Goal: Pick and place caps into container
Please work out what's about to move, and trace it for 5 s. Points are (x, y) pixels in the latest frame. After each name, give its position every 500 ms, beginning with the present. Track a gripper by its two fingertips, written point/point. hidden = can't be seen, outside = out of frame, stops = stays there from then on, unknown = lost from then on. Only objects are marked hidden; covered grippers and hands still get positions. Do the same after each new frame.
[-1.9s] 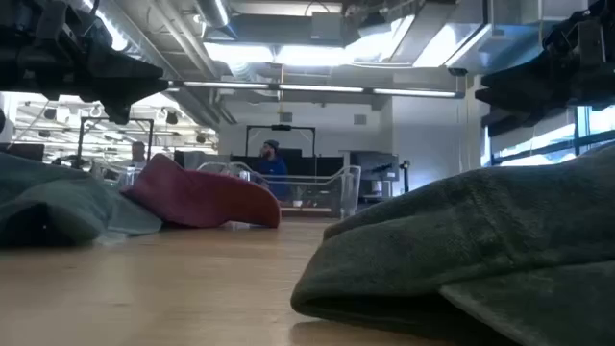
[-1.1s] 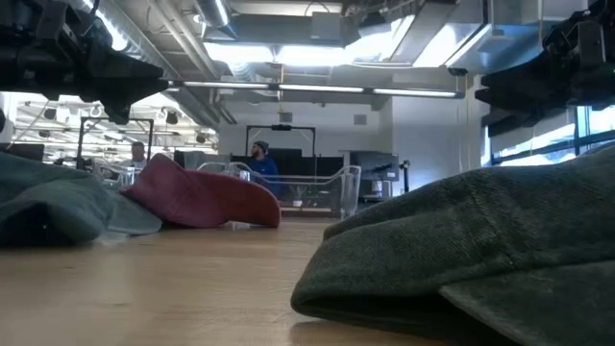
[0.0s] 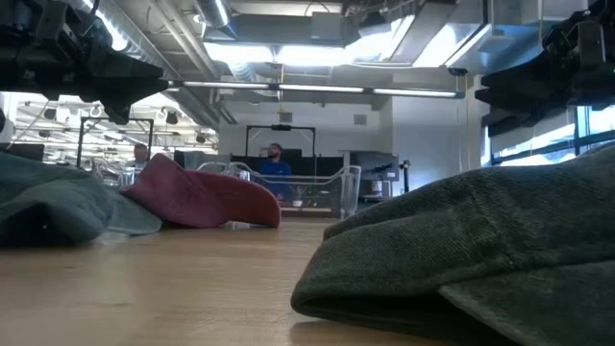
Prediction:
robot's right gripper: (479, 85)/(473, 96) (478, 81)/(474, 98) (476, 84)/(473, 100) (482, 71)/(473, 97) (491, 14)/(476, 51) outside/(421, 1) (456, 103)/(464, 116) (468, 186)/(453, 183) (459, 233)/(446, 227) (452, 238)/(449, 236) (438, 171)/(437, 171)

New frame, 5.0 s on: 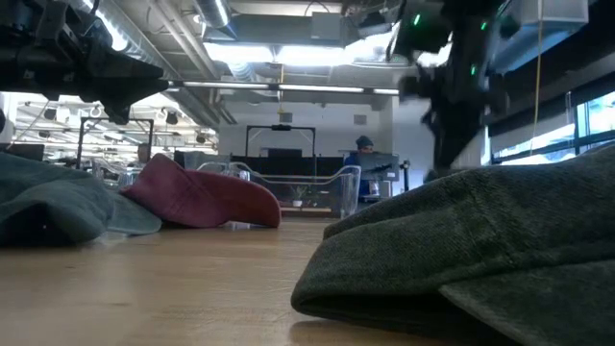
gray cap: (444, 194) (373, 114) (312, 103) (273, 159) (258, 162) (256, 166) stops
robot's right gripper: (438, 171)/(437, 171) (371, 18)/(372, 19) (316, 60)/(317, 61) (284, 110)/(285, 111) (273, 117)/(276, 117) (268, 89)/(276, 93) (296, 61)/(297, 78) (355, 76)/(356, 98) outside/(389, 55) outside/(439, 9) (440, 148)/(493, 171)

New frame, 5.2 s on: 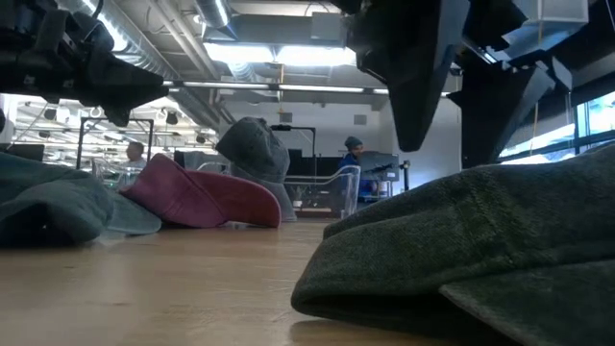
olive green cap: (480, 254) (482, 250) (484, 246) (494, 242) (331, 111) (349, 83) (315, 114) (296, 156) (279, 156) (281, 161) (280, 164)
robot's right gripper: (416, 156)/(473, 181) (445, 195)/(500, 205) (485, 303)/(543, 294) (482, 263)/(488, 262) (360, 39)/(363, 39) (345, 39)/(346, 39) (325, 78)/(325, 78) (303, 116)/(303, 116) (288, 113)/(289, 113) (286, 123)/(289, 123) (272, 75)/(280, 78)

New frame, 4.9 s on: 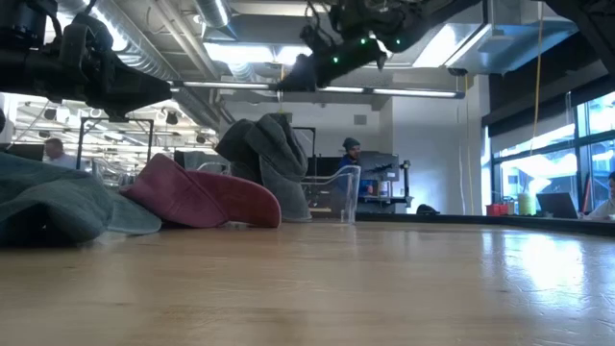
red cap: (197, 195) (197, 195) (197, 195) (197, 195) (197, 195) (197, 195) (197, 195) (197, 195) (197, 195) (197, 195) (203, 170)
robot's left gripper: (172, 95)/(170, 89) (172, 96)/(170, 88) (172, 96)/(170, 88) (172, 96)/(170, 88) (171, 96)/(169, 86) (160, 125)/(153, 119) (170, 139)/(161, 135) (177, 145)/(166, 136) (160, 169)/(158, 154) (164, 198)/(164, 192) (214, 107)/(214, 107)
robot's right gripper: (275, 87)/(282, 88) (249, 54)/(253, 58) (251, 100)/(248, 104) (240, 182)/(239, 178) (247, 190)/(247, 186) (290, 168)/(287, 168) (359, 172)/(356, 173) (340, 151)/(338, 152) (339, 150)/(338, 151) (339, 150)/(338, 151) (335, 146)/(333, 147)

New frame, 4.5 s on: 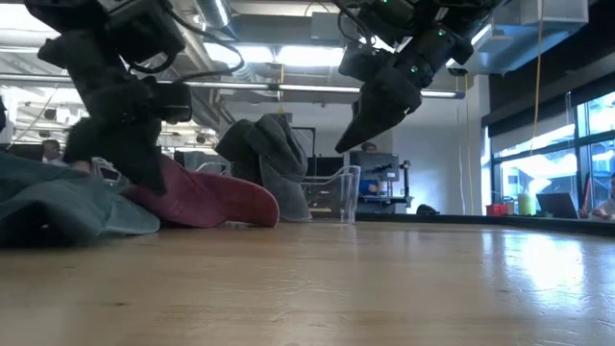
red cap: (197, 195) (203, 170) (209, 144) (215, 119) (220, 94) (240, 80) (257, 65) (261, 14) (269, 0) hidden hidden
robot's left gripper: (164, 198)/(164, 192) (214, 107)/(214, 107) (219, 68)/(219, 67) (230, 41)/(230, 41) (232, 15)/(232, 14) (243, 6)/(242, 3) outside outside outside outside outside
robot's right gripper: (339, 150)/(338, 151) (335, 146)/(333, 147) (321, 124)/(321, 131) (318, 105)/(317, 116) (317, 98)/(315, 110) (315, 78)/(315, 78) (325, 51)/(325, 51) outside outside outside outside

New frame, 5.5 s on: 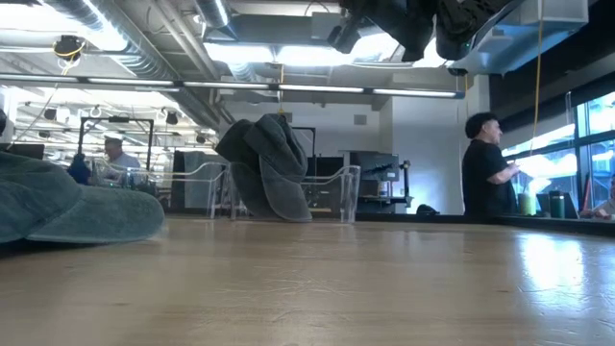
robot's right gripper: outside outside outside outside outside outside outside outside outside outside (329, 10)/(319, 37)

